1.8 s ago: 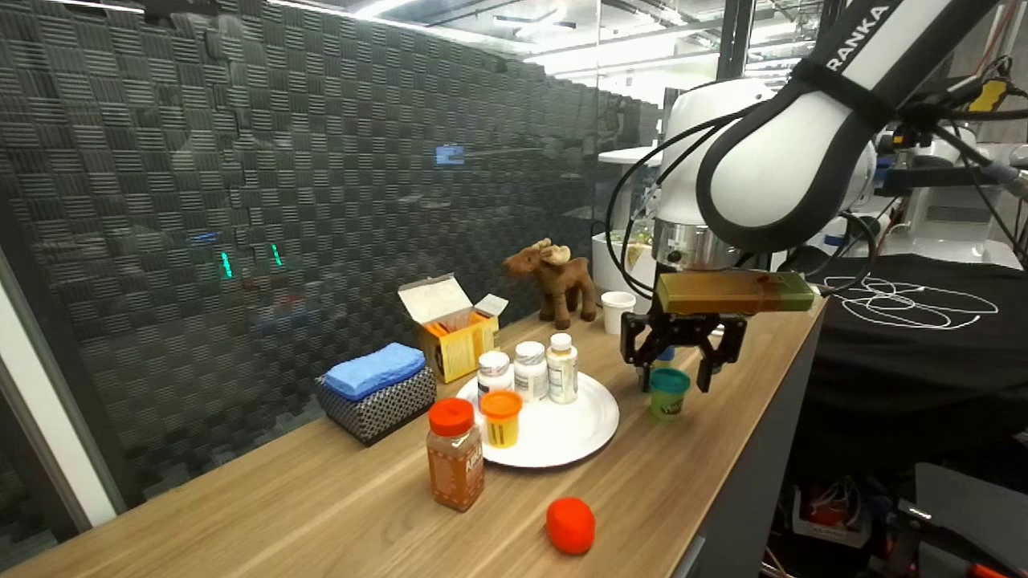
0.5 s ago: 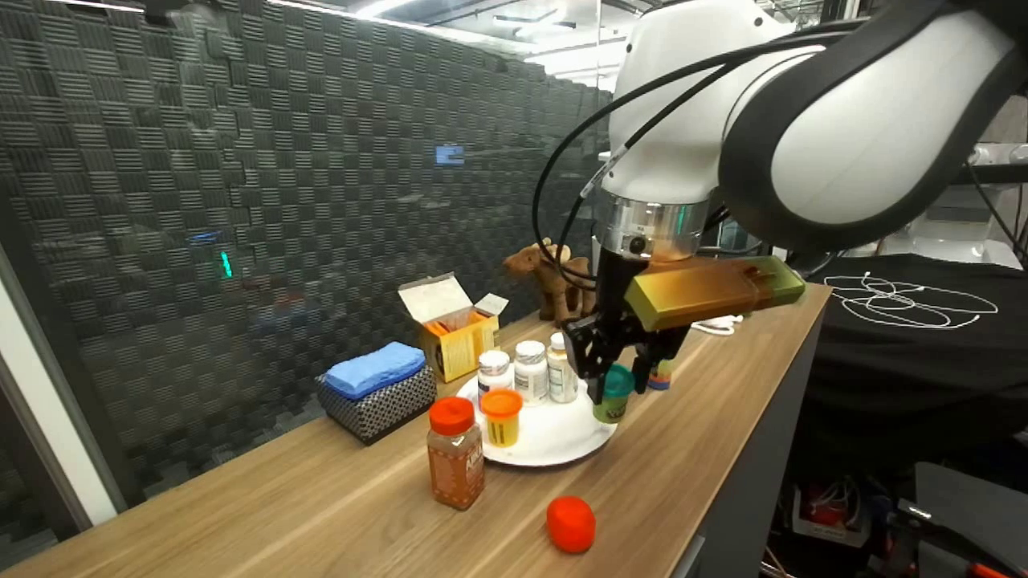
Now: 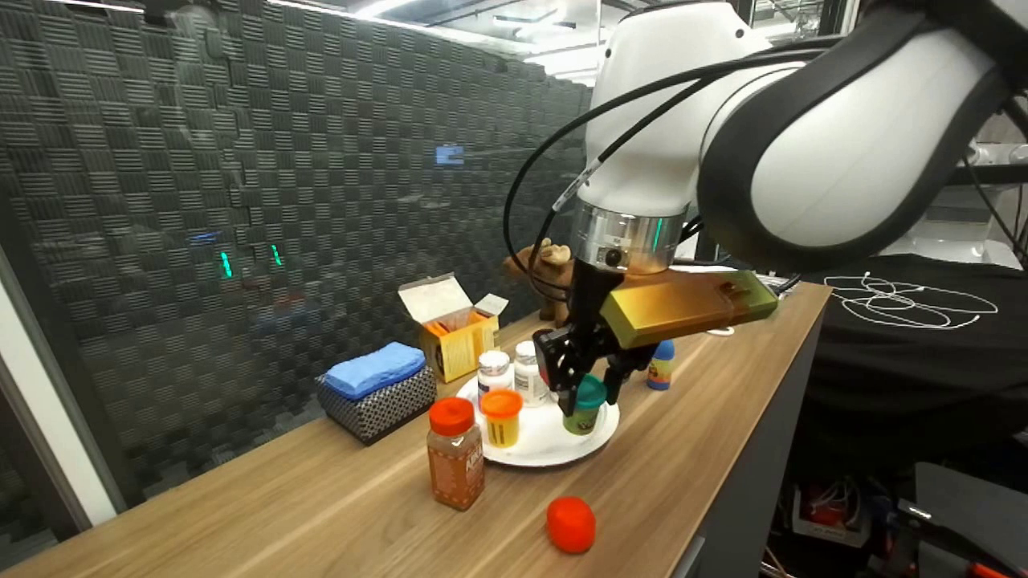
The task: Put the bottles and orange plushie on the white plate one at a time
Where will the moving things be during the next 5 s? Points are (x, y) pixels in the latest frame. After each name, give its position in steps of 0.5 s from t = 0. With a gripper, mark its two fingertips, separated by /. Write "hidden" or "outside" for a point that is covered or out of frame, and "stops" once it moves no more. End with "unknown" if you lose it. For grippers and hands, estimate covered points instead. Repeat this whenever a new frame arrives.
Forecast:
green play-doh tub with teal lid: (583, 405) (554, 417) (548, 427) stops
gripper: (605, 401)/(567, 411) (574, 413)/(536, 424) (568, 424)/(532, 436) (577, 419)/(515, 442) (569, 391)/(501, 422) (540, 408)/(468, 460) (512, 376)/(459, 428) (498, 386)/(455, 435) (490, 391)/(450, 444) (465, 423)/(441, 455) (452, 429)/(429, 460)

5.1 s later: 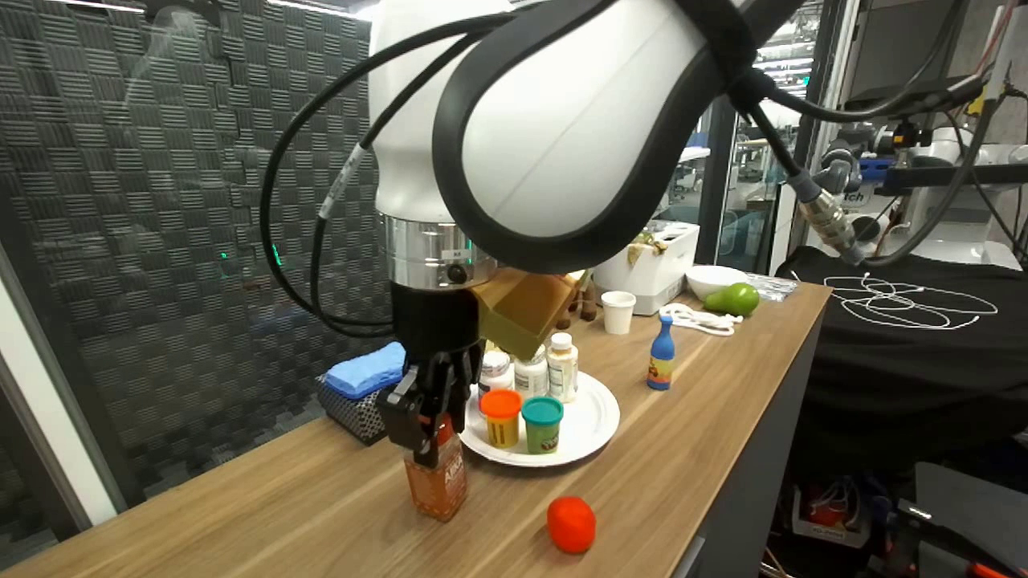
spice jar with red lid: (435, 467) (449, 404) (468, 345) (512, 343) (531, 356) (529, 349) (522, 341) (527, 348) (533, 348) (539, 348) (545, 366)
gripper: (451, 429)/(427, 461) (455, 385)/(422, 407) (490, 321)/(452, 334) (531, 331)/(492, 342) (546, 336)/(506, 345) (553, 345)/(514, 355) (545, 331)/(507, 340) (543, 339)/(504, 349) (550, 338)/(513, 347) (554, 339)/(517, 347) (561, 352)/(524, 360)

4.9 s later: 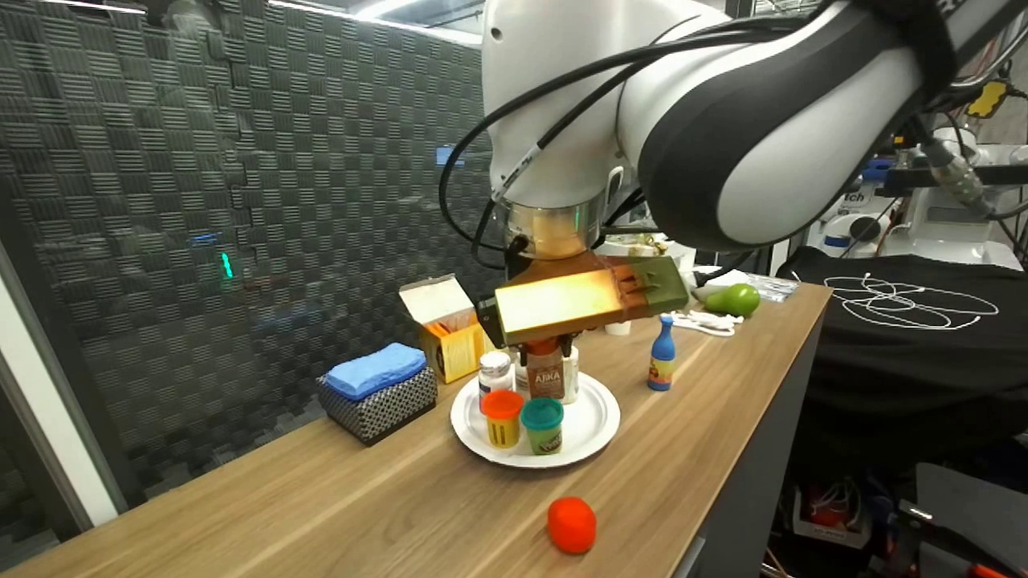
spice jar with red lid: (545, 363) (546, 388) (542, 385) (538, 380) stops
gripper: (560, 350)/(522, 358) (563, 374)/(526, 379) (551, 373)/(515, 376) (564, 363)/(506, 366) (589, 328)/(520, 332) (671, 305)/(606, 311) (687, 315)/(624, 313) (688, 321)/(625, 315) (680, 332)/(631, 326) (663, 335)/(648, 333) (656, 329)/(643, 327)

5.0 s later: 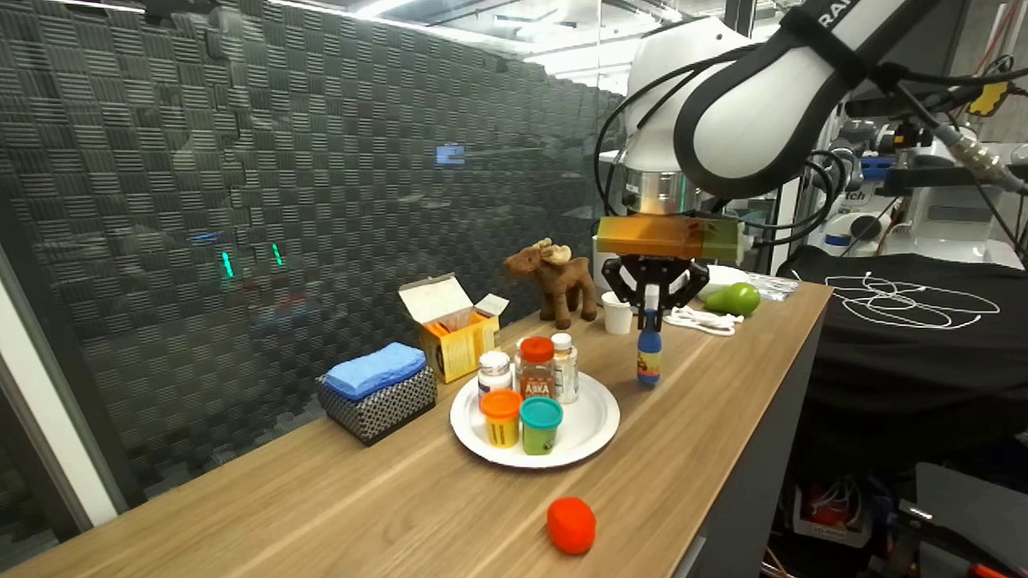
small blue bottle: (649, 350) (623, 312) (602, 331) (584, 364) (573, 380) (580, 377) (578, 376) (578, 376) (578, 376) (578, 376) hidden
gripper: (656, 329)/(643, 327) (631, 289)/(616, 289) (610, 306)/(595, 307) (588, 344)/(573, 344) (579, 354)/(564, 355) (586, 353)/(571, 354) (584, 355)/(570, 356) (601, 350)/(554, 352) (601, 326)/(534, 328) (599, 325)/(525, 328) (585, 420)/(501, 439)

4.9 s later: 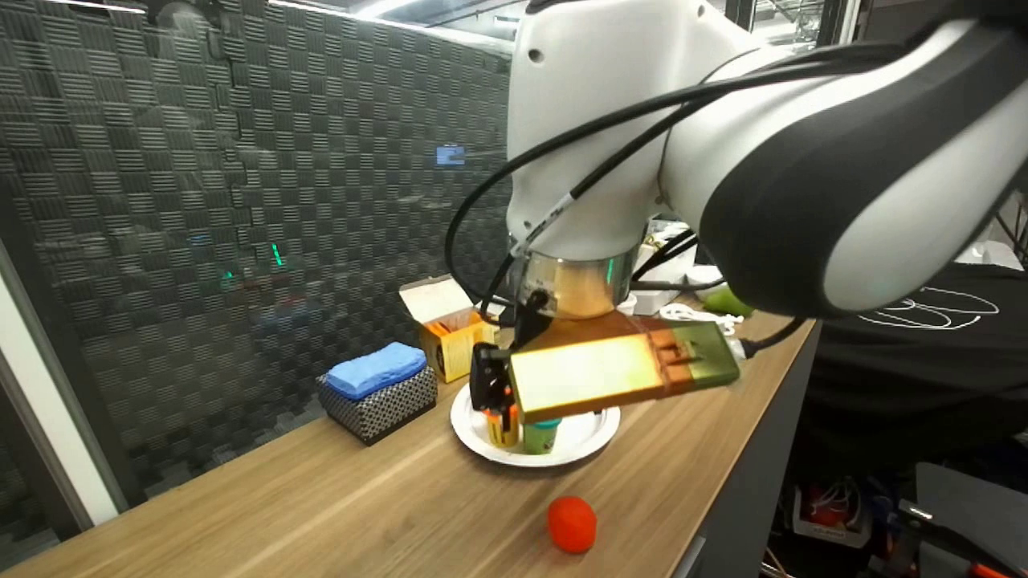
green play-doh tub with teal lid: (540, 425) hidden hidden hidden hidden (539, 425) (537, 422) (537, 422) (524, 408) stops
round orange plushie: (570, 525) (569, 526) (568, 526) (567, 522) (570, 497) (577, 424) (584, 412) (583, 417) (582, 411) stops
gripper: (588, 406)/(505, 422) (589, 483)/(506, 518) (598, 510)/(517, 553) (586, 524)/(543, 547) (585, 498)/(545, 517) (597, 419)/(560, 429) (598, 412)/(562, 422) (599, 422)/(564, 432) (604, 395)/(550, 409) (602, 374)/(534, 391) (605, 343)/(536, 358)

